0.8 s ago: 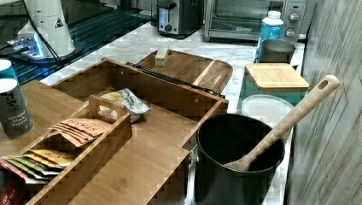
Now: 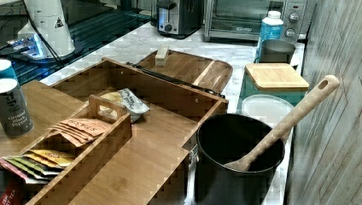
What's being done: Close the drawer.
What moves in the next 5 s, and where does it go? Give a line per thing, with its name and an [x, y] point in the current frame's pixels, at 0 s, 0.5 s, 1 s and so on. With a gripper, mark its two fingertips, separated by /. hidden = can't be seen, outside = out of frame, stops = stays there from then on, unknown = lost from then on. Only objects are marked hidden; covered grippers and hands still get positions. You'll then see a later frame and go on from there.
wooden drawer with black handle: [139, 106] [139, 106] [139, 106] [139, 106] [139, 106] [139, 106] [124, 123] [105, 143] [90, 158] [86, 162] [86, 162]
black robot gripper: outside [204, 14]/[206, 14] [200, 40]/[203, 41] [195, 69]/[199, 69] [187, 75]/[191, 76] [180, 81]/[184, 82] [164, 95]/[168, 96] [146, 110]/[151, 112] [134, 122]/[138, 123] [132, 125]/[135, 126] [132, 125]/[135, 126]

